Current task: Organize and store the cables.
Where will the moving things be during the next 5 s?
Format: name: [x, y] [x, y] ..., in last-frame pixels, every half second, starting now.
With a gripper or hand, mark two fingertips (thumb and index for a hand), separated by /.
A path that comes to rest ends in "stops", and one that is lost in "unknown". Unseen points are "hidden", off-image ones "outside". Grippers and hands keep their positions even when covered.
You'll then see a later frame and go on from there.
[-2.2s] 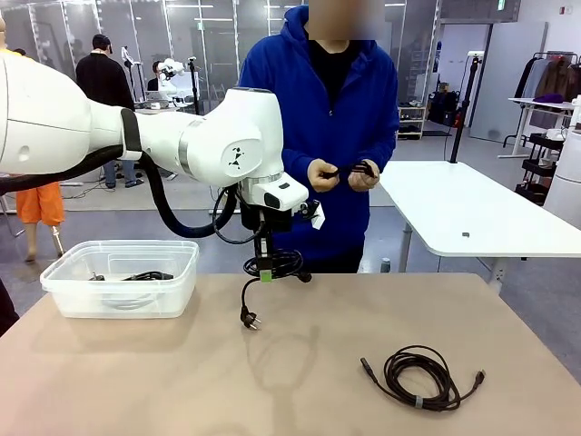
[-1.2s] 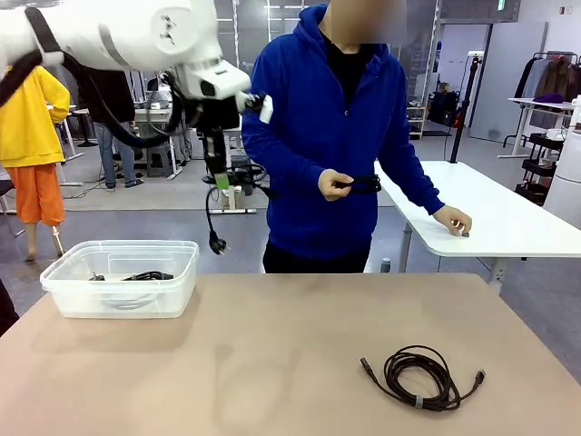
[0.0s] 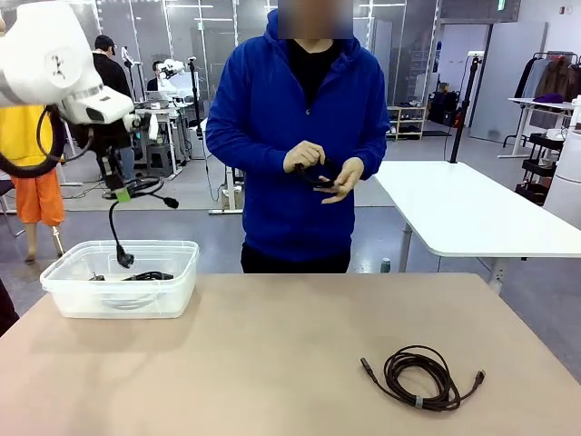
black power cord with plug: [133, 203] [130, 230] [126, 256] [123, 277] [125, 281] [127, 288] stops
tightly coiled black cable: [319, 172] [318, 162] [318, 152] [321, 144] [318, 145] [314, 149] [310, 155] [309, 160] stops
gray cable strap: [335, 185] [336, 168] [338, 151] [345, 136] [333, 126] [321, 123] [315, 132] [302, 134] [304, 140] [309, 146] [308, 144]
hand on the left: [317, 158]/[323, 162] [313, 141]/[321, 152] [308, 124]/[319, 142] [307, 116]/[319, 134] [313, 119]/[318, 127] [316, 123]/[321, 128] [312, 132]/[317, 136] [302, 135]/[308, 139] [303, 139]/[308, 144] [306, 143]/[310, 149] [305, 145]/[310, 149]
hand on the right: [335, 183]/[322, 202] [336, 167]/[326, 182] [336, 150]/[331, 162] [343, 135]/[339, 145] [332, 125]/[332, 136] [319, 122]/[321, 135] [309, 127]/[314, 138] [315, 139]/[315, 148] [315, 141]/[314, 149] [313, 140]/[313, 148] [306, 142]/[310, 147]
robot's left gripper: [126, 199]/[125, 197] [117, 258]/[117, 256] [122, 278]/[121, 276] [123, 272]/[118, 258] [121, 266]/[113, 248] [119, 260]/[110, 242] [119, 261]/[110, 242] [119, 261]/[110, 242] [119, 261]/[110, 242] [113, 239]/[104, 222] [53, 222]/[52, 211]

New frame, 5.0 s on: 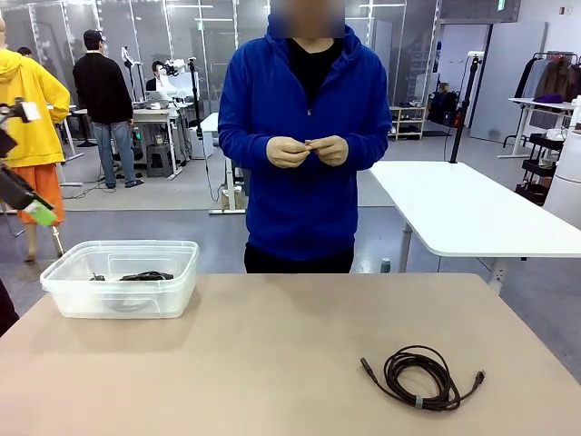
tightly coiled black cable: [309, 164] [308, 164] [307, 163] [306, 165] [302, 171] [304, 174] [305, 176] stops
gray cable strap: [308, 144] [306, 144] [304, 144] [303, 147] [299, 150] [304, 154] [307, 157] [308, 162] [309, 164] stops
hand on the left: [305, 145]/[310, 149] [304, 145]/[309, 149] [302, 145]/[308, 150] [301, 148]/[306, 155] [298, 150]/[304, 158] [302, 155]/[309, 162] [305, 157]/[311, 165] [306, 161]/[312, 168] stops
hand on the right: [306, 142]/[310, 147] [307, 141]/[308, 147] [308, 141]/[307, 146] [308, 141]/[306, 148] [308, 151]/[304, 159] [310, 157]/[307, 162] [312, 159]/[309, 164] [314, 161]/[312, 168] [313, 165]/[314, 173] [314, 165]/[316, 172] [315, 162]/[317, 168]
robot's left gripper: [53, 222]/[52, 211] [18, 254]/[20, 239] [9, 272]/[13, 250] stops
robot's right gripper: outside outside outside [579, 240]/[571, 270] [478, 281]/[476, 319] [434, 319]/[433, 357] [421, 364]/[419, 403] [421, 387]/[419, 425] [420, 411]/[418, 428] [417, 411]/[416, 414] [416, 407]/[415, 413]

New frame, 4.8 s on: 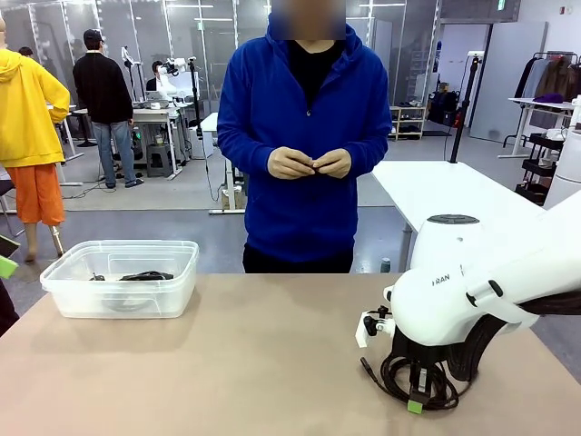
loosely coiled black cable: [418, 378] [420, 362] [412, 305] [334, 280] [271, 302] [265, 338] [271, 359] [273, 365] stops
tightly coiled black cable: [310, 177] [310, 176] [310, 177] [310, 177] hidden [313, 179] [316, 182] [320, 186] hidden hidden [418, 314]
gray cable strap: [312, 164] [313, 164] [314, 167] [316, 169] hidden [317, 173] [319, 178] [321, 183] hidden hidden [430, 336]
hand on the left: [310, 162]/[314, 171] [311, 161]/[314, 171] [312, 163]/[314, 173] [314, 164]/[313, 173] [314, 166]/[313, 174] [317, 168]/[312, 176] [317, 173]/[312, 180] [319, 179]/[314, 185] [297, 196]/[291, 206] [279, 241]/[275, 249] [260, 235]/[256, 243]
hand on the right: [314, 163]/[319, 170] [315, 161]/[315, 167] [316, 164]/[315, 169] [318, 164]/[318, 171] [322, 164]/[322, 172] [322, 169]/[318, 173] [323, 173]/[319, 179] [329, 175]/[322, 184] [361, 203]/[358, 215] [391, 244]/[389, 255] [421, 291]/[416, 298]
robot's left gripper: [11, 273]/[15, 251] [11, 273]/[15, 251] [11, 273]/[15, 251] [11, 273]/[15, 251] [11, 273]/[15, 251] [11, 273]/[15, 251] [11, 273]/[15, 251] [11, 273]/[15, 251] [30, 279]/[38, 255] [114, 314]/[128, 279] [181, 352]/[198, 312]
robot's right gripper: [416, 407]/[415, 414] [416, 393]/[415, 398] [429, 329]/[430, 335] [348, 304]/[349, 310] [269, 325]/[270, 331] [269, 363]/[269, 369] [273, 366]/[275, 389] [273, 354]/[275, 389] [289, 314]/[284, 354] [369, 282]/[357, 315] [461, 272]/[442, 298]

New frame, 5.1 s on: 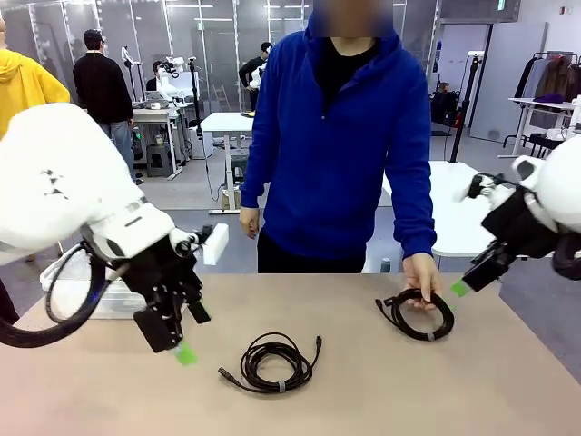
loosely coiled black cable: [273, 365] [273, 365] [273, 365] [273, 365] [273, 365] [273, 365] [273, 365] [273, 365] [274, 363] [276, 331] [275, 298]
tightly coiled black cable: [418, 314] [423, 324] stops
gray cable strap: [430, 336] [439, 345] stops
hand on the left: [256, 232]/[252, 239] [264, 230]/[262, 237] [271, 246]/[268, 253] [246, 244]/[242, 253] [231, 244]/[227, 253] [245, 249]/[241, 258] [260, 255]/[257, 264] [248, 258]/[245, 267] [215, 254]/[212, 263] [208, 255]/[205, 264] [228, 267]/[224, 273]
hand on the right: [428, 301]/[421, 307] [427, 302]/[432, 313] [382, 259]/[389, 263] [365, 248]/[369, 252] [355, 242]/[358, 248] [364, 252]/[366, 258] [368, 263]/[370, 270] [352, 263]/[355, 270] [321, 267]/[325, 273] [313, 265]/[316, 272] [327, 262]/[330, 270]
robot's left gripper: [190, 359]/[206, 319] [206, 363]/[219, 325] [207, 364]/[220, 325] [248, 399]/[251, 355] [277, 398]/[271, 357] [283, 402]/[275, 361] [286, 405]/[279, 369] [285, 400]/[280, 376] [285, 389]/[284, 383] [285, 349]/[285, 343] [272, 321]/[273, 316]
robot's right gripper: [475, 268]/[455, 292] [514, 262]/[491, 283] [509, 262]/[486, 284] stops

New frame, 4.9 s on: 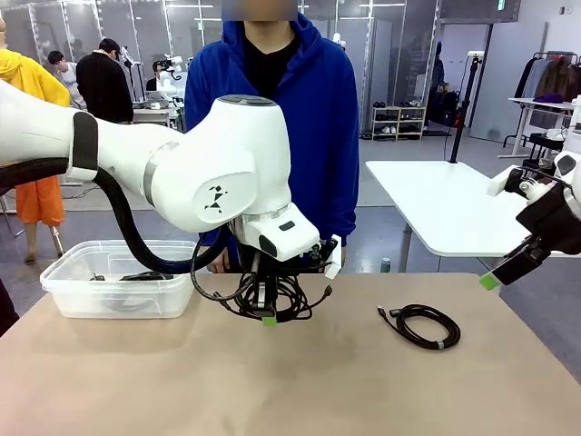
loosely coiled black cable: [275, 298] [275, 301] [246, 267] [168, 232] [129, 228] [123, 238] [122, 251] [128, 272] [131, 281] stops
robot's left gripper: [272, 320]/[273, 315] [273, 324]/[274, 319] [238, 288]/[239, 284] [152, 254]/[155, 250] [112, 247]/[114, 243] [110, 255]/[111, 251] [120, 268]/[121, 265] [122, 274]/[123, 265] [122, 273]/[125, 255] stops

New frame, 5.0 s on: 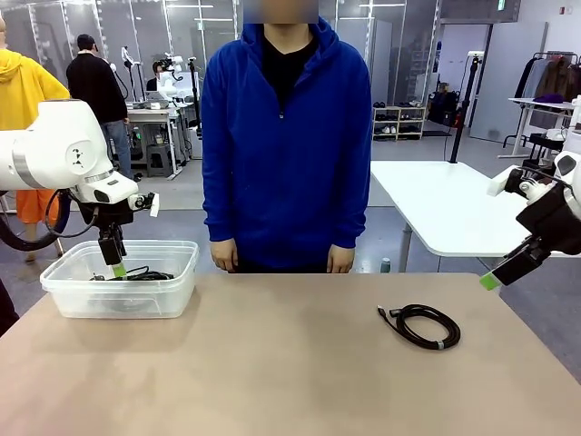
robot's left gripper: [120, 273]/[122, 255] [120, 273]/[122, 255] [118, 265]/[119, 245] [80, 265]/[75, 244] [63, 282]/[55, 257] stops
robot's right gripper: [509, 262]/[486, 284] [509, 262]/[486, 284] [509, 263]/[486, 284] [483, 264]/[470, 289] [472, 272]/[467, 301] [471, 272]/[465, 301] [457, 287]/[457, 316] [446, 295]/[448, 324] [434, 326]/[441, 355] [432, 332]/[439, 360] [437, 335]/[448, 364]

